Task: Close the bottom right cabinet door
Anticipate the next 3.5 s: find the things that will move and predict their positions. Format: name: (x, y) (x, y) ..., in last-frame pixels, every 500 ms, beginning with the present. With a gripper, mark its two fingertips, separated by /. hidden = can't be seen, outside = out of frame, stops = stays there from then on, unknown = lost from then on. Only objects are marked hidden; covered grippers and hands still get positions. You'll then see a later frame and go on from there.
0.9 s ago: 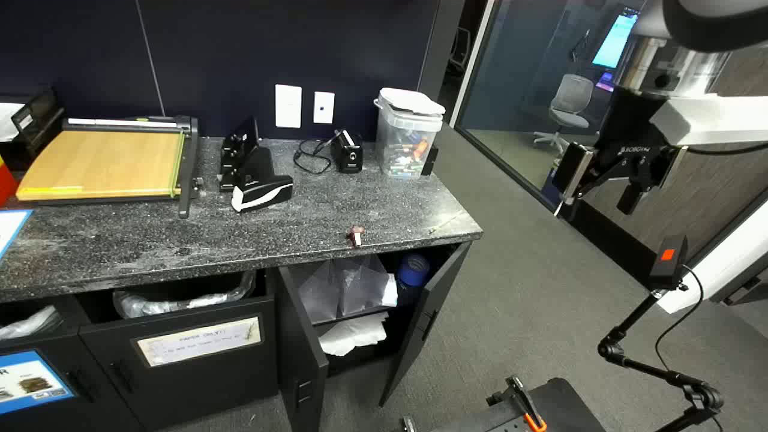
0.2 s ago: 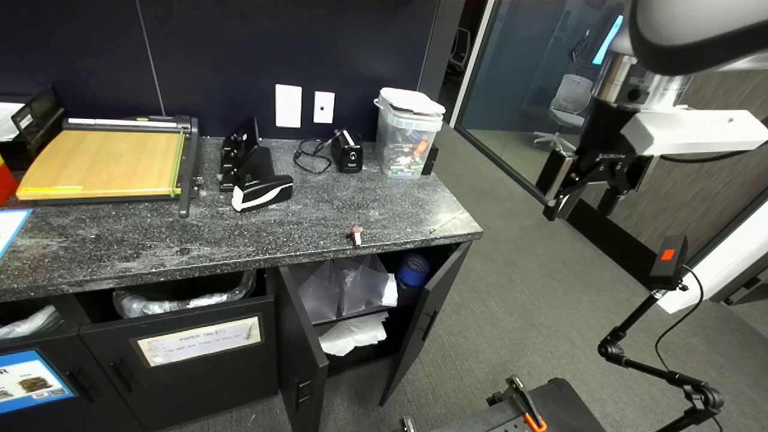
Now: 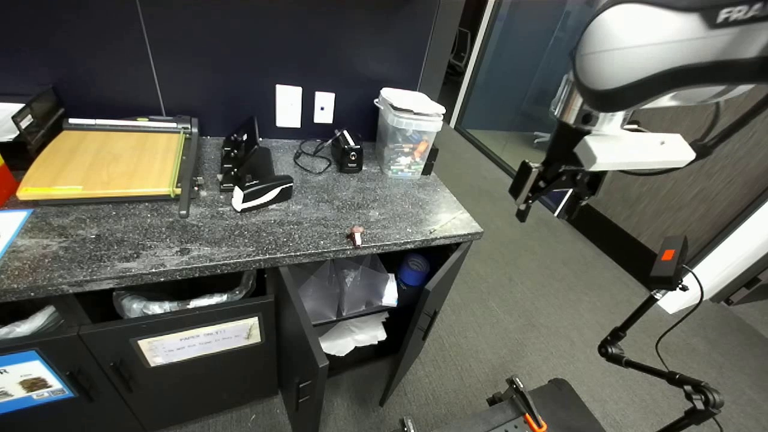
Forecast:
black cabinet door: (422, 324) (422, 324) (422, 324) (422, 324) (420, 323) (415, 319) (409, 313) (405, 305)
robot gripper: (521, 220)/(568, 216) (489, 249)/(526, 241) (467, 281)/(496, 270) (460, 317)/(484, 303) (444, 331)/(464, 316) (420, 325)/(441, 310) (404, 316)/(426, 302) (394, 304)/(417, 291)

